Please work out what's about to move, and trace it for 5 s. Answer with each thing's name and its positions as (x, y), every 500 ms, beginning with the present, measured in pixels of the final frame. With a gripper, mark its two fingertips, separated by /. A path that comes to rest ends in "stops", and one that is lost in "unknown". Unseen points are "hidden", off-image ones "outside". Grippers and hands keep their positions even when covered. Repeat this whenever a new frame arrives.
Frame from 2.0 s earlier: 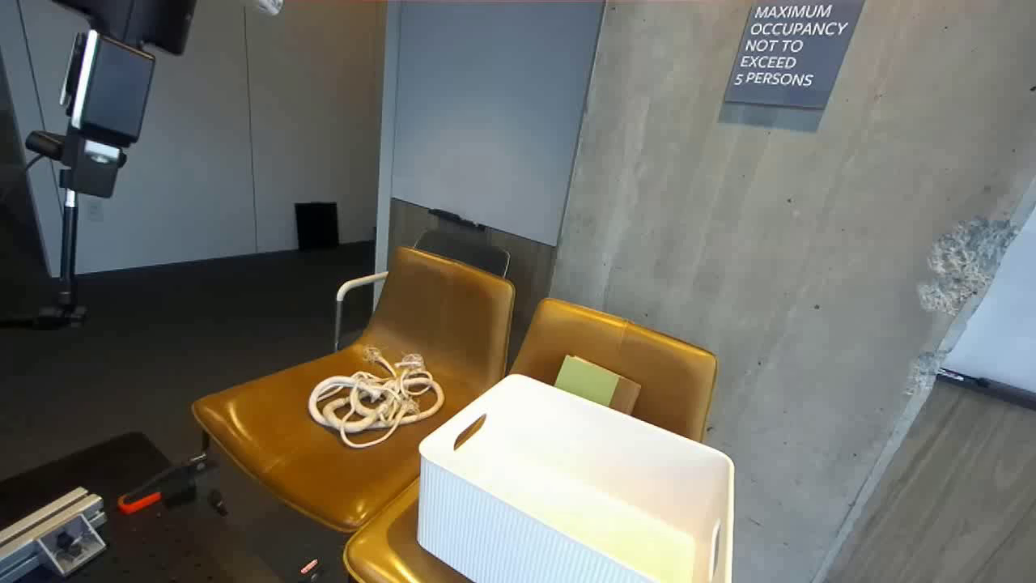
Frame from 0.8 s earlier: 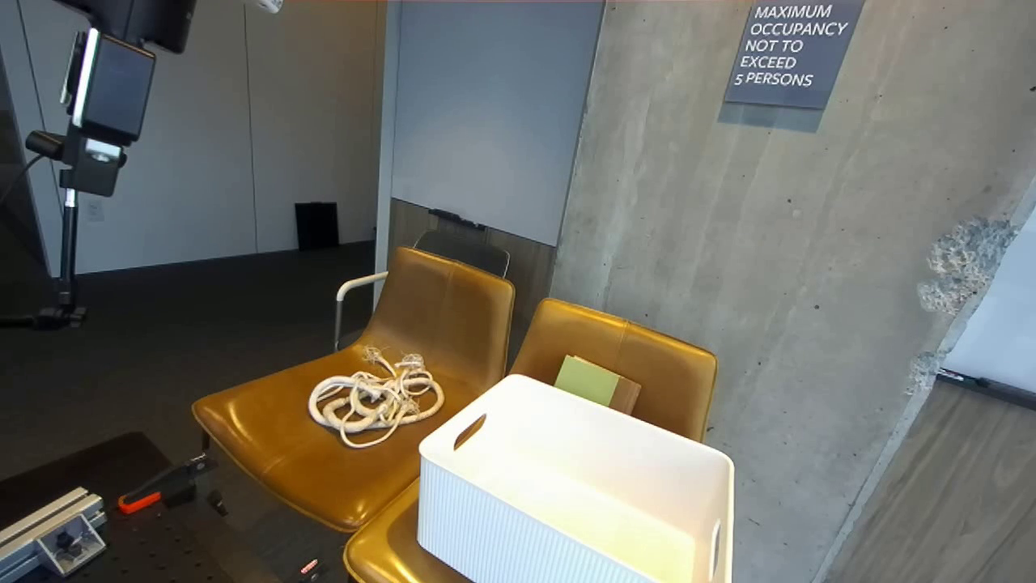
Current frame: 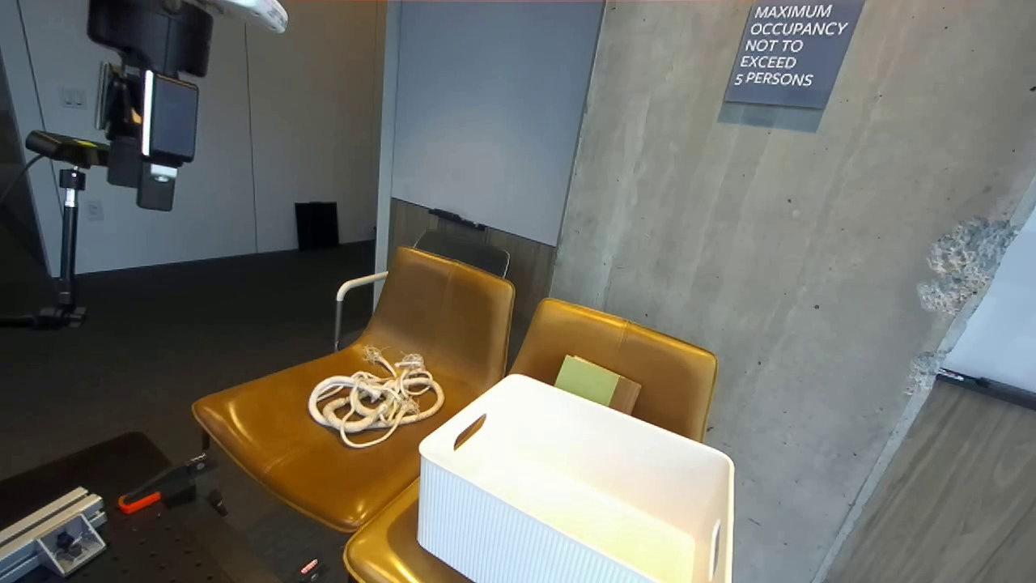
gripper: (156, 206)/(129, 186) (241, 232)/(200, 216) (297, 273)/(256, 260) (331, 353)/(296, 338) (340, 365)/(308, 351) (360, 384)/(329, 371) (348, 397)/(328, 388) (361, 382)/(330, 376) (348, 379)/(317, 375) (315, 365)/(284, 362) (335, 373)/(305, 369)

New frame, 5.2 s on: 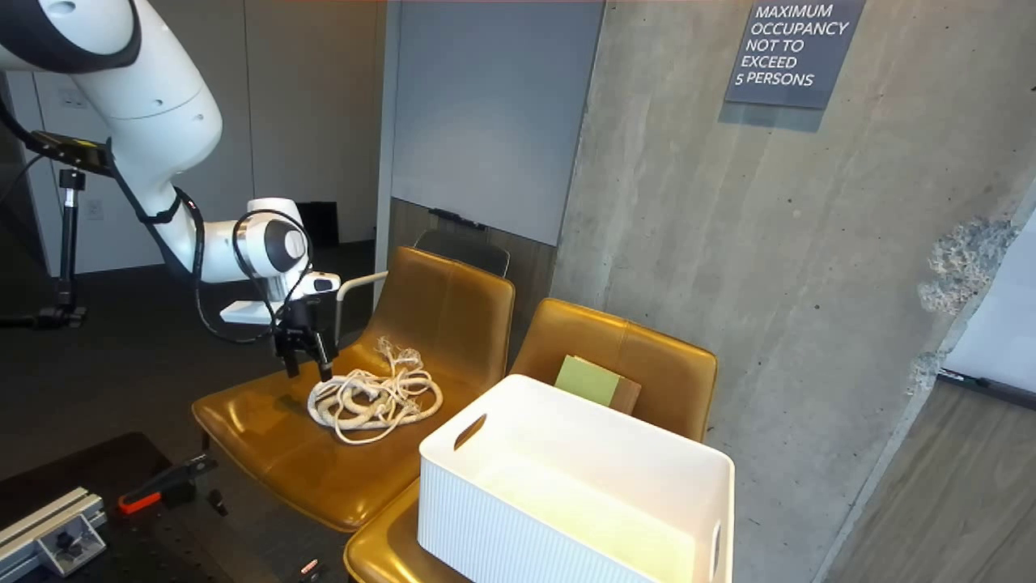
thick white rope: (356, 398) (356, 398) (356, 398) (354, 397) (352, 391) (351, 381) (349, 360) (348, 299) (356, 226) (374, 189) (392, 151)
gripper: (329, 377)/(299, 373) (318, 381)/(287, 377) (330, 383)/(300, 379) (320, 395)/(302, 392) (316, 393)/(312, 393) (321, 386)/(317, 385) (323, 316)/(319, 316) (337, 210)/(334, 210) (375, 81)/(372, 82) outside outside

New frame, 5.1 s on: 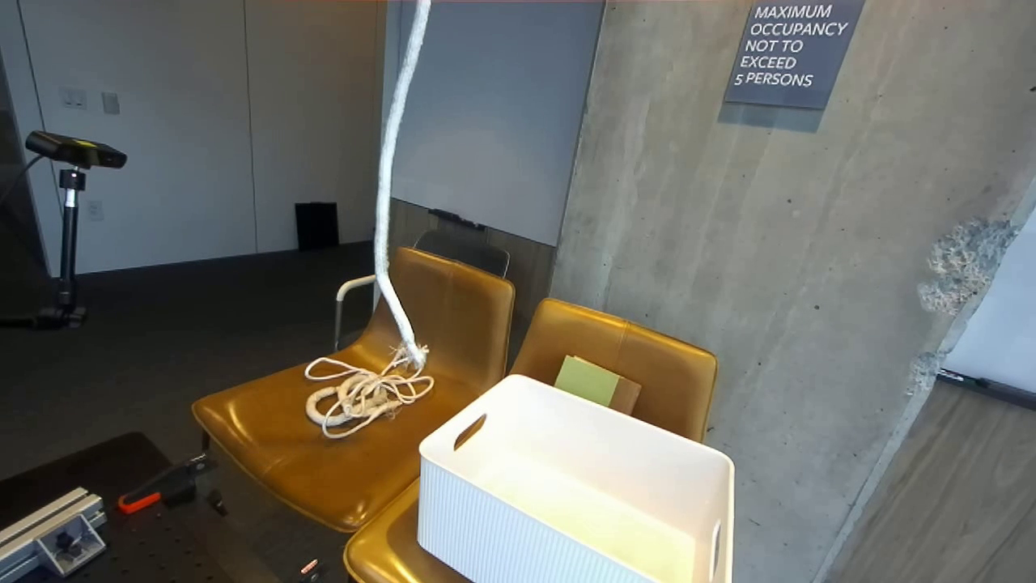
thick white rope: (395, 146) (458, 198) (521, 251) (579, 305) (576, 382) (572, 460) (570, 517) stops
gripper: outside outside (628, 79)/(621, 81) (621, 179)/(614, 179) (629, 269)/(615, 265) (629, 229)/(584, 220) (542, 219)/(499, 206) (516, 282)/(479, 267) (480, 297)/(443, 295) (452, 309)/(411, 304) (454, 320)/(412, 318)

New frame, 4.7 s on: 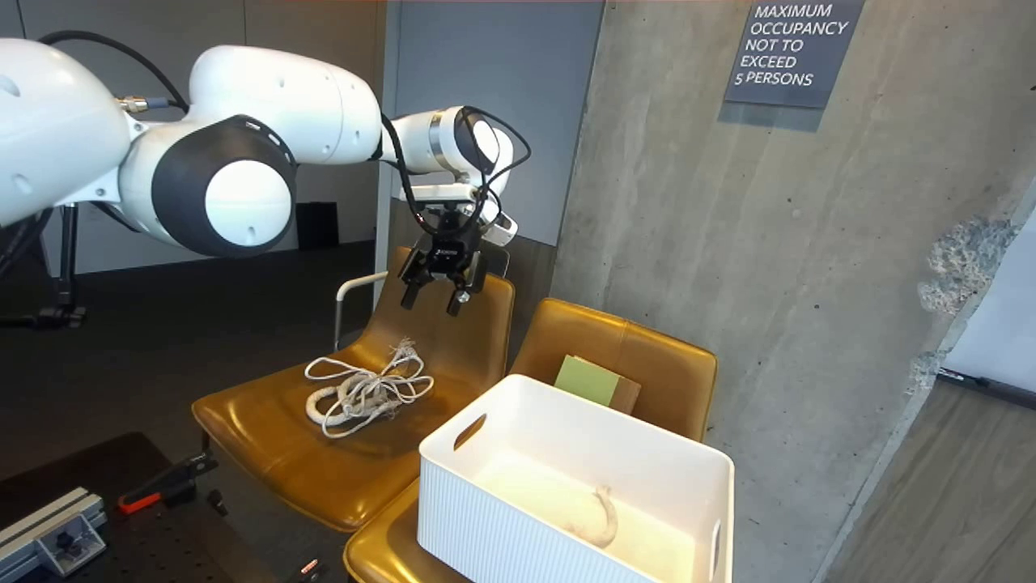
short thin cream rope: (367, 398) (367, 398) (367, 398) (367, 398) (367, 398) (367, 398) (367, 398) (367, 398) (369, 399) (385, 397) (439, 372)
gripper: (450, 313)/(409, 308) (464, 320)/(422, 324) (487, 327)/(445, 335) (487, 329)/(445, 336) (453, 358)/(410, 363) (424, 343)/(381, 349) (419, 364)/(377, 366) (395, 385)/(354, 386) (383, 392)/(365, 392) (391, 387)/(389, 387) (461, 336)/(460, 336)

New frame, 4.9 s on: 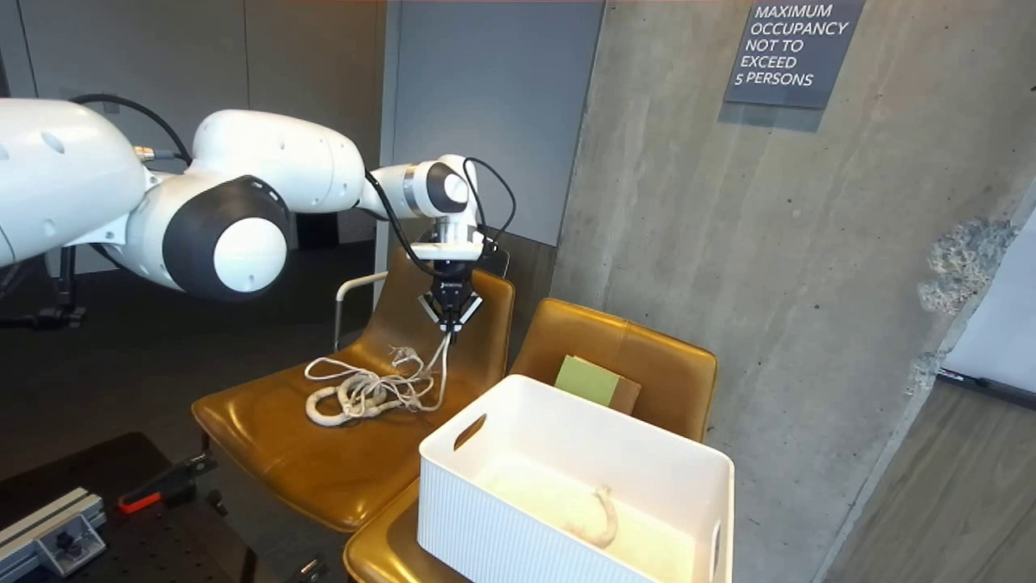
short thin cream rope: (427, 379) (505, 322) (542, 295) (542, 374) (537, 447) (536, 485) stops
gripper: (452, 344)/(450, 344) (518, 270)/(516, 270) (589, 203)/(586, 203) (592, 297)/(590, 297) (562, 407)/(560, 407) (551, 438)/(532, 430) (525, 348)/(481, 345) (456, 276)/(412, 277) (404, 263)/(358, 268) (408, 266)/(361, 272) (428, 283)/(387, 287)

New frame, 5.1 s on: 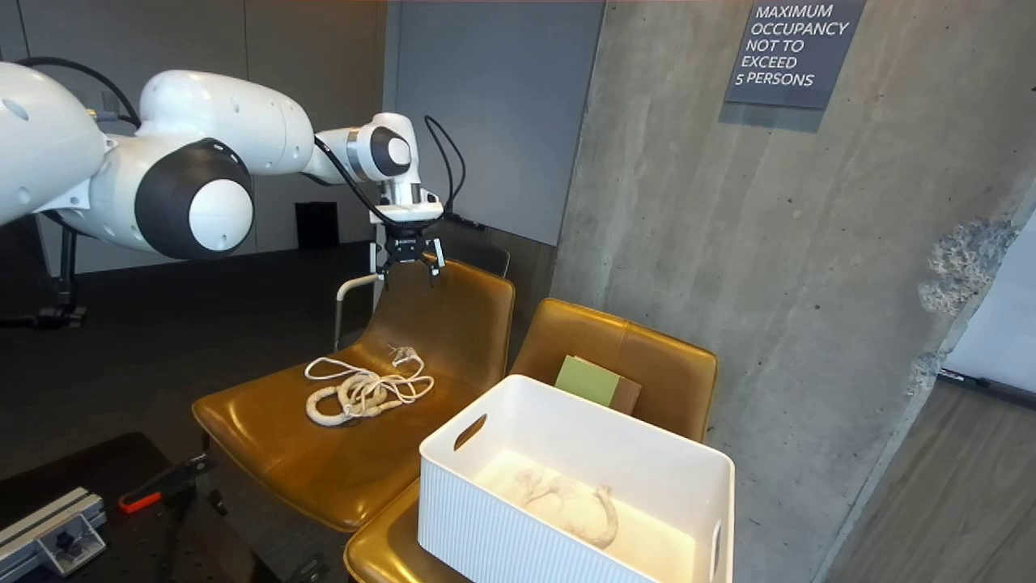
gripper: (432, 285)/(391, 289) (445, 306)/(404, 308) (448, 320)/(405, 320) (447, 326)/(404, 325) (440, 357)/(396, 355) (425, 371)/(383, 370) (398, 368)/(359, 371) (390, 371)/(355, 380) (385, 379)/(361, 386) (369, 380)/(367, 380) (378, 365)/(378, 365)

